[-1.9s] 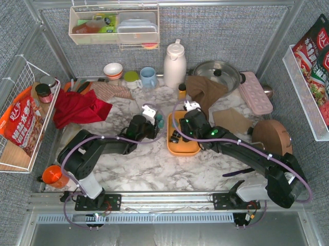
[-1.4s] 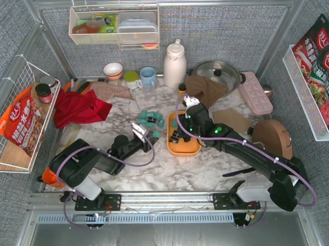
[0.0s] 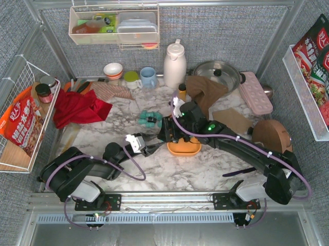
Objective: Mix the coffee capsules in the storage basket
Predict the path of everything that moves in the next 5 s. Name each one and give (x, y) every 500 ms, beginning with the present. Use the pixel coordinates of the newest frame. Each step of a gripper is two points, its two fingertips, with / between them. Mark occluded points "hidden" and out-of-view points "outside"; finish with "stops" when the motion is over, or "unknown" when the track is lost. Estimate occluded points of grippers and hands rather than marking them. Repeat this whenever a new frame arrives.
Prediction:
teal coffee capsule: hidden hidden (165, 137) (175, 138) (188, 144) (192, 149) stops
robot's left gripper: (162, 135)/(165, 142) (161, 134)/(164, 142) (158, 129)/(166, 144) (152, 125)/(164, 140) (142, 115)/(158, 122) (143, 116)/(159, 119) (143, 121)/(158, 122) (144, 123)/(155, 123) (143, 124)/(154, 125) (143, 124)/(152, 124) (147, 124)/(155, 127)
robot's right gripper: (158, 137)/(169, 132) (157, 137)/(165, 134) (159, 135)/(166, 133) (174, 133)/(181, 130) (182, 137)/(193, 132) (182, 135)/(193, 131) (182, 135)/(193, 131) (181, 136)/(193, 131) (180, 136)/(191, 132) (180, 137)/(192, 132) (175, 132)/(186, 128)

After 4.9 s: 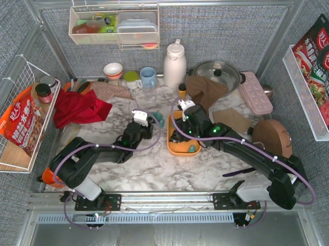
teal coffee capsule: hidden (161, 135) (162, 137) hidden hidden hidden hidden (185, 145) (184, 147) stops
robot's left gripper: (145, 124)/(153, 126) (160, 131)/(166, 139) (164, 134)/(168, 142) (164, 133)/(168, 142) (163, 132)/(169, 142) (159, 127)/(169, 142) (146, 120)/(161, 129) (141, 116)/(158, 122) (135, 116)/(152, 118) (132, 114)/(148, 114) (135, 119)/(147, 119)
robot's right gripper: (177, 134)/(188, 129) (169, 130)/(177, 126) (163, 135)/(168, 132) (160, 138)/(166, 135) (160, 138)/(163, 136) (165, 134)/(169, 132) (182, 135)/(187, 132) (182, 137)/(190, 133) (184, 131)/(201, 124) (193, 120)/(212, 116) (190, 122)/(208, 118)

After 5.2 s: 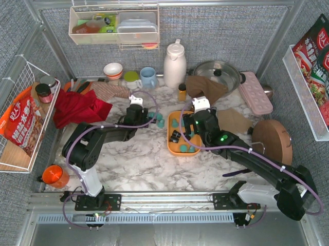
robot's left gripper: (136, 119)/(147, 120) (137, 121)/(145, 121) (138, 120)/(146, 121) (153, 128)/(159, 134) (162, 131)/(166, 140) (163, 133)/(167, 141) (163, 132)/(167, 142) (158, 125)/(167, 141) (143, 112)/(159, 120) (139, 114)/(155, 117) (140, 116)/(154, 118)
robot's right gripper: (189, 123)/(207, 118) (188, 124)/(206, 120) (186, 126)/(203, 121) (176, 130)/(191, 123) (166, 134)/(175, 129) (161, 135)/(168, 131) (161, 136)/(165, 134) (169, 130)/(173, 129) (187, 131)/(191, 129) (184, 127)/(195, 123) (185, 131)/(197, 127)

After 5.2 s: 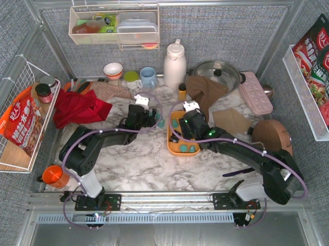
robot's left gripper: (140, 115)/(155, 117) (142, 112)/(157, 113) (144, 115)/(155, 116) (145, 117)/(157, 117) (148, 117)/(159, 118) (148, 119)/(157, 120) (148, 120)/(156, 121) (147, 123)/(155, 125) (158, 138)/(163, 144) (164, 138)/(169, 146) (164, 136)/(171, 147)
robot's right gripper: (185, 130)/(197, 126) (186, 128)/(198, 124) (186, 129)/(198, 125) (184, 130)/(196, 126) (185, 131)/(197, 127) (185, 133)/(197, 128) (185, 133)/(197, 128) (181, 132)/(193, 127) (169, 139)/(178, 134) (163, 142)/(171, 138) (163, 142)/(166, 140)

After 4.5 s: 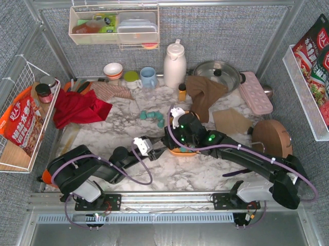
teal coffee capsule: (161, 124) (161, 124) (161, 124) (161, 124) (161, 124) hidden hidden hidden hidden (168, 134) (170, 136)
robot's left gripper: (164, 138)/(169, 146) (164, 136)/(172, 148) (153, 129)/(167, 141) (147, 122)/(163, 127) (145, 121)/(162, 122) (151, 119)/(165, 119) (155, 123)/(165, 123) (156, 124)/(163, 125) (154, 125)/(160, 127) (165, 131)/(169, 137) (170, 132)/(173, 140)
robot's right gripper: (163, 142)/(170, 138) (163, 142)/(166, 140) (176, 137)/(180, 135) (187, 137)/(192, 135) (185, 141)/(195, 136) (186, 139)/(197, 135) (187, 138)/(198, 134) (186, 139)/(197, 134) (184, 138)/(194, 134) (174, 137)/(184, 133) (170, 138)/(179, 133)

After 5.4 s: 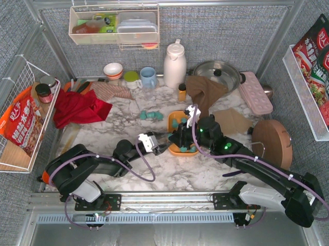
teal coffee capsule: (143, 115) (143, 115) (143, 115) hidden hidden hidden hidden hidden hidden hidden (156, 124)
robot's left gripper: (172, 134)/(176, 141) (168, 128)/(177, 145) (155, 120)/(170, 130) (142, 119)/(159, 123) (137, 120)/(154, 122) (135, 115)/(151, 114) (135, 114)/(148, 113) (137, 114)/(147, 114) (138, 116)/(146, 115) (139, 116)/(145, 117) (148, 122)/(154, 126)
robot's right gripper: (169, 138)/(173, 135) (174, 136)/(178, 134) (187, 136)/(191, 134) (182, 133)/(186, 131) (176, 129)/(186, 124) (180, 131)/(191, 126) (181, 130)/(191, 125) (181, 130)/(191, 125) (180, 130)/(190, 126) (180, 130)/(190, 126) (179, 134)/(189, 129)

